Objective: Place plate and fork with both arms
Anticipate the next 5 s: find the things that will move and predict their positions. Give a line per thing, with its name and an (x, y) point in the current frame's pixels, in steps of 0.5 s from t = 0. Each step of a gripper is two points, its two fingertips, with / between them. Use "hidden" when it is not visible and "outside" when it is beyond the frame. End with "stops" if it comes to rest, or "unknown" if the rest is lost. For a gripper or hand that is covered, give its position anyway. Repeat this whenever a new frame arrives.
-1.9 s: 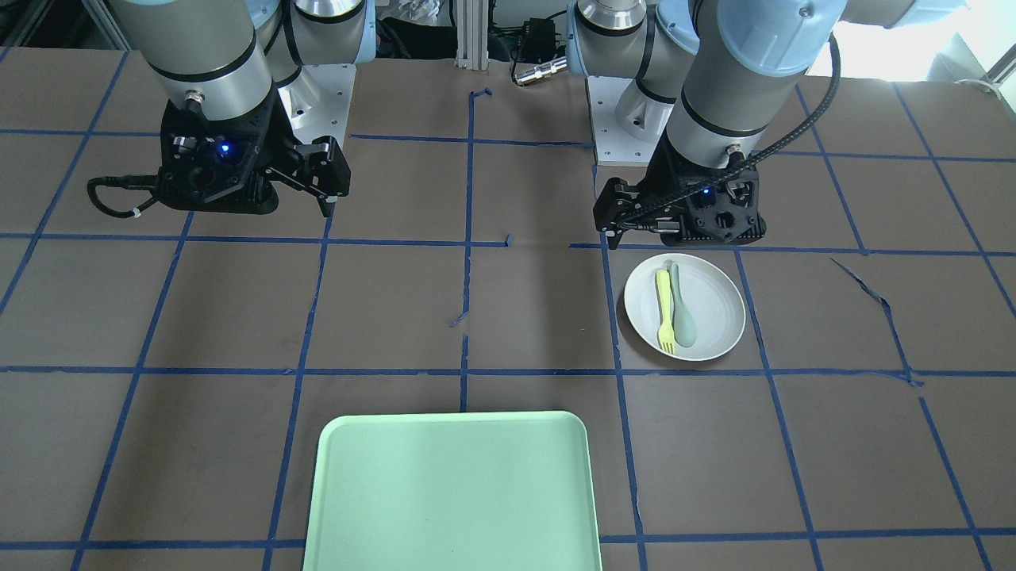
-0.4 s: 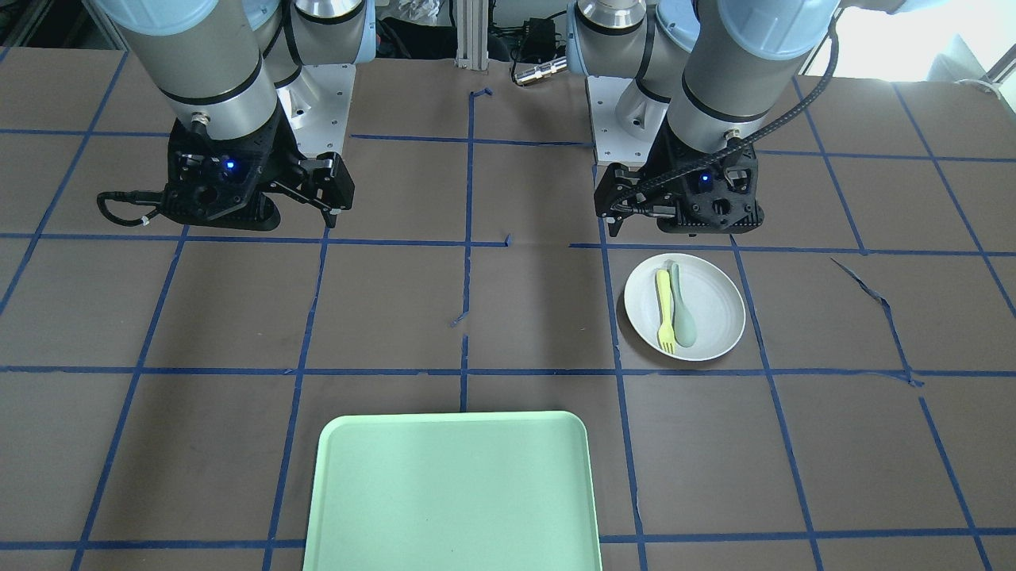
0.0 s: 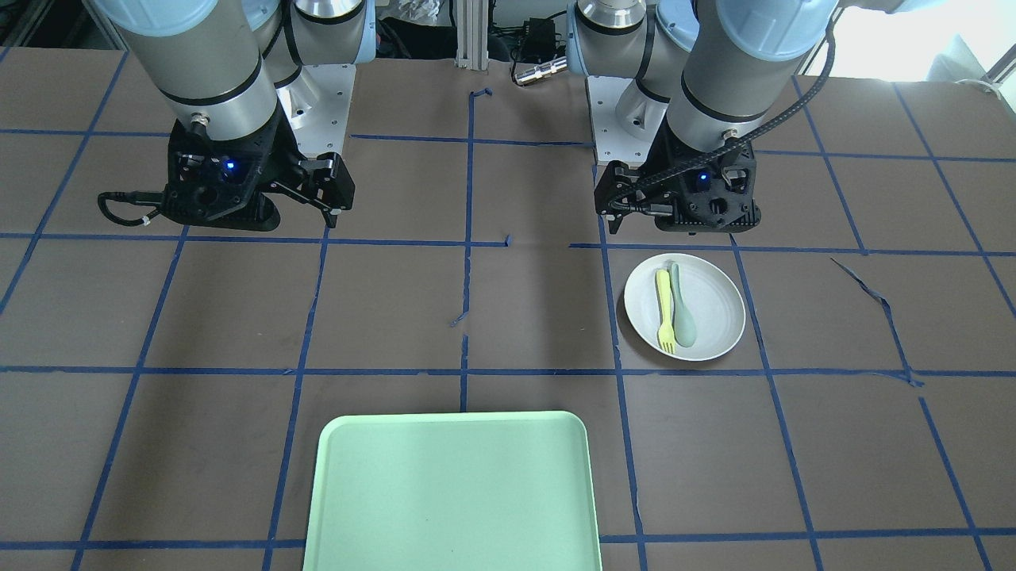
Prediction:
white round plate: (684, 306) (684, 306) (684, 306) (684, 306) (684, 306) (684, 306) (684, 306) (665, 354) (645, 402) (570, 452) (479, 481)
yellow plastic fork: (665, 309) (665, 309) (665, 309) (665, 309) (665, 309) (665, 309) (665, 309) (644, 360) (622, 412) (547, 460) (457, 487)
pale green spoon: (681, 306) (681, 306) (681, 306) (681, 306) (681, 306) (681, 306) (681, 306) (659, 352) (638, 398) (565, 446) (477, 475)
robot's left gripper: (684, 230)/(613, 230) (682, 247)/(612, 247) (717, 257)/(651, 262) (793, 284)/(738, 291) (776, 308)/(729, 310) (751, 314)/(714, 314) (738, 319)/(728, 318) (753, 330)/(750, 330) (746, 371)/(744, 371) (638, 457)/(636, 457) (546, 482)/(544, 482)
robot's right gripper: (330, 220)/(250, 212) (329, 221)/(249, 214) (334, 236)/(255, 230) (335, 249)/(258, 242) (337, 255)/(261, 248) stops

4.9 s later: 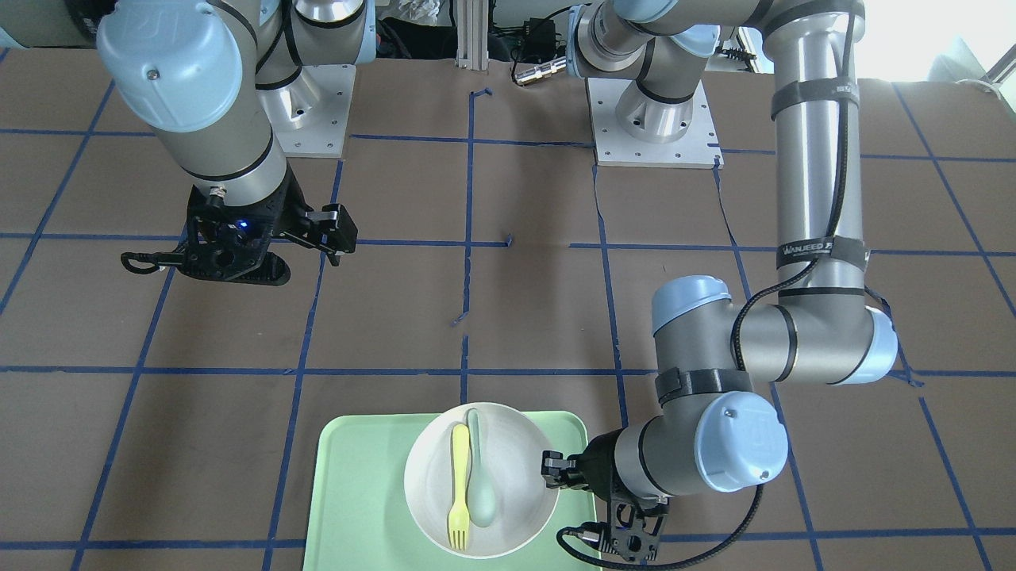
white round plate: (481, 479) (466, 492) (456, 496) stops
yellow plastic fork: (459, 485) (446, 498) (434, 501) (432, 501) (432, 501) (432, 501) (432, 501) (432, 501) (432, 501) (415, 503) (393, 506)
pale green spoon: (479, 473) (465, 486) (454, 490) (452, 490) (452, 490) (452, 490) (452, 490) (455, 490) stops
robot's left gripper: (554, 481)/(551, 481) (533, 498)/(530, 498) (524, 511)/(515, 508) (589, 502)/(537, 489) (709, 402)/(645, 390) (731, 350)/(668, 337) (731, 339)/(669, 326) stops
robot's right gripper: (333, 257)/(258, 251) (334, 260)/(259, 254) (335, 265)/(259, 259) (339, 322)/(262, 316) (372, 418)/(299, 413) (417, 480)/(362, 479) (432, 499)/(398, 498) (439, 497)/(406, 496) (440, 495)/(411, 494) (428, 495)/(423, 495) (422, 496)/(416, 496)

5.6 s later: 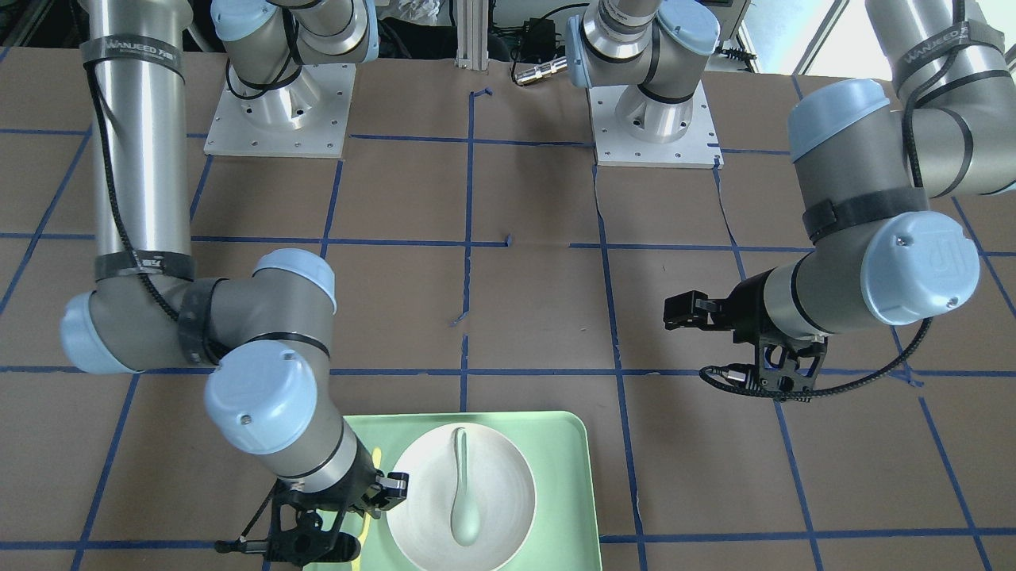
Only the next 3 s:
robot's left gripper: (730, 334)/(668, 323) (729, 334)/(668, 322) (727, 332)/(664, 322) (737, 307)/(670, 307) (695, 275)/(624, 285) (685, 275)/(612, 279) (685, 266)/(611, 268)
robot's right gripper: (361, 507)/(355, 508) (363, 501)/(345, 502) (341, 465)/(270, 466) (306, 350)/(227, 350) (316, 261)/(235, 261) (320, 239)/(239, 238) (323, 229)/(243, 229)

